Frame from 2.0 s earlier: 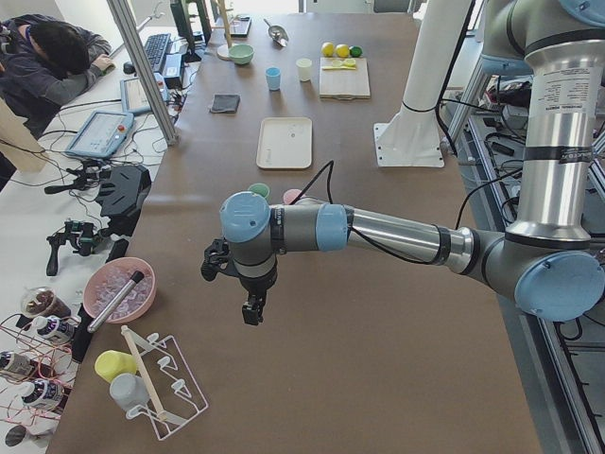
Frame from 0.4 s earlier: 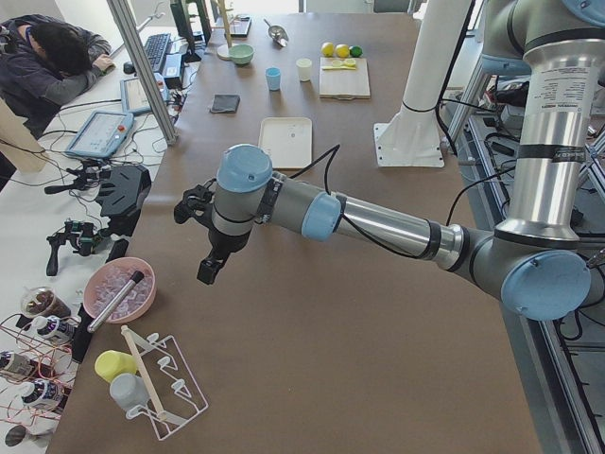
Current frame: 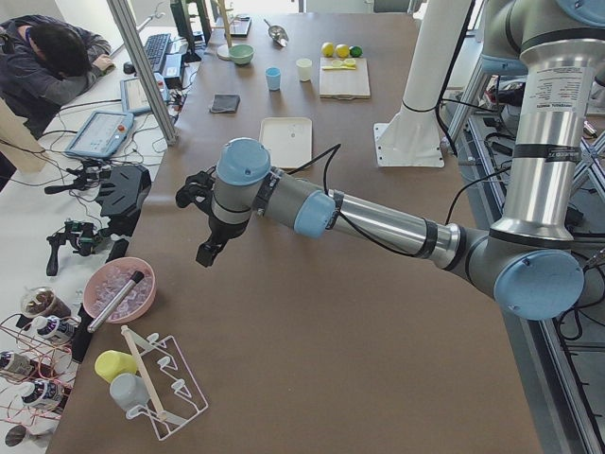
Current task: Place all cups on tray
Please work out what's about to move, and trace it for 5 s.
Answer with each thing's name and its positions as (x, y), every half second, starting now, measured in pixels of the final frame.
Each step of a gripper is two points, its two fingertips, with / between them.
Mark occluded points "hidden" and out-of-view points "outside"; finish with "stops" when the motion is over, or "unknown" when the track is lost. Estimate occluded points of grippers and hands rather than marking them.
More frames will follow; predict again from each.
green cup: hidden hidden (259, 197) (259, 197) (259, 196) (260, 180) (261, 165) (263, 160) (266, 156) stops
robot's left gripper: (208, 262)/(232, 236) (225, 236)/(243, 211) (240, 212)/(251, 189) (244, 202)/(252, 183) (249, 206)/(254, 194) (253, 199)/(255, 195) (255, 170)/(256, 169) (264, 154)/(264, 154) (265, 154)/(265, 153) (262, 151)/(263, 146) (251, 148)/(256, 129)
robot's right gripper: (293, 4)/outside (282, 19)/(281, 12) (278, 40)/(278, 33) (278, 51)/(279, 43) (278, 54)/(279, 46) (277, 56)/(278, 47) (273, 60)/(275, 50) (270, 64)/(271, 55) (271, 67)/(272, 57) (272, 70)/(273, 61) (273, 71)/(273, 67)

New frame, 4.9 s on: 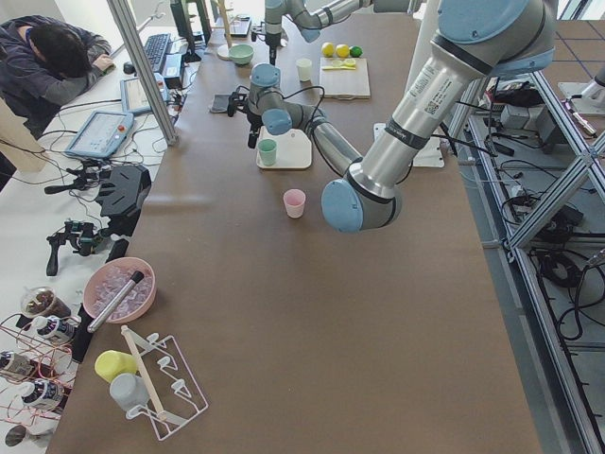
pink cup: (295, 203) (295, 203) (295, 203) (295, 203) (295, 203) (295, 203) (295, 203) (296, 201) (296, 192) (295, 172) (295, 153)
blue cup: hidden (268, 78) (264, 81) (261, 83) hidden hidden (274, 119) stops
robot's left gripper: (252, 148)/(257, 130) (243, 148)/(250, 129) (246, 173)/(256, 154) (252, 200)/(263, 180) (254, 204)/(265, 185) (260, 206)/(269, 187) (278, 211)/(286, 192) (289, 214)/(292, 205) (294, 196)/(294, 195) (289, 165)/(289, 165) (291, 155)/(291, 155)
robot's right gripper: (273, 72)/(273, 66) (271, 71)/(271, 70) (264, 71)/(264, 70) (266, 86)/(266, 85) (275, 106)/(275, 106) (273, 112)/(276, 108) (265, 94)/(271, 85) (266, 70)/(270, 61) (269, 56)/(272, 47) (283, 47)/(283, 37) (293, 38)/(293, 29)

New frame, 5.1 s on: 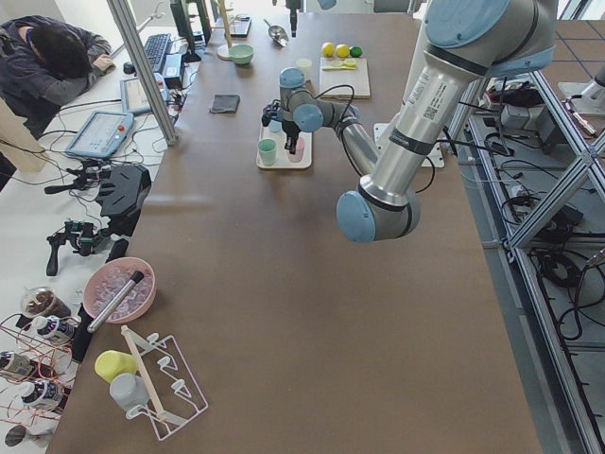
cream cup: (304, 69) (304, 69) (304, 69) (304, 69) (304, 69) (297, 72) (293, 83) (297, 99) (301, 115) stops
robot's left gripper: (292, 155)/(292, 154) (293, 151)/(293, 150) (286, 148)/(291, 136) (272, 144)/(279, 126) (268, 144)/(275, 126) (260, 150)/(268, 132) (244, 170)/(256, 151) (241, 174)/(253, 155) (240, 174)/(253, 155) (234, 190)/(248, 170) (217, 238)/(237, 215)
robot's right gripper: (294, 38)/(294, 29) (296, 40)/(297, 30) (298, 48)/(299, 39) (301, 59)/(302, 50) (305, 64)/(306, 60) (300, 64)/(300, 64) (293, 77)/(293, 76) (299, 100)/(300, 99) (301, 108)/(302, 106) (286, 94)/(290, 87) (273, 60)/(276, 52)

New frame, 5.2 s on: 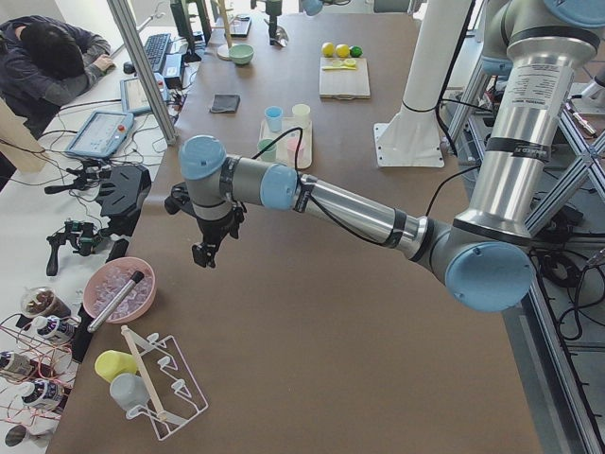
robot's left gripper: (212, 267)/(234, 241) (230, 328)/(250, 295) (258, 365)/(271, 326) (263, 369)/(272, 329) (261, 354)/(267, 316) (255, 331)/(262, 296) (252, 322)/(261, 288) (253, 323)/(261, 288) (253, 322)/(261, 288) (256, 325)/(264, 291) (258, 326)/(266, 291)
robot's right gripper: (273, 45)/(273, 36) (282, 11)/(280, 1) (306, 6)/outside (312, 6)/outside stops

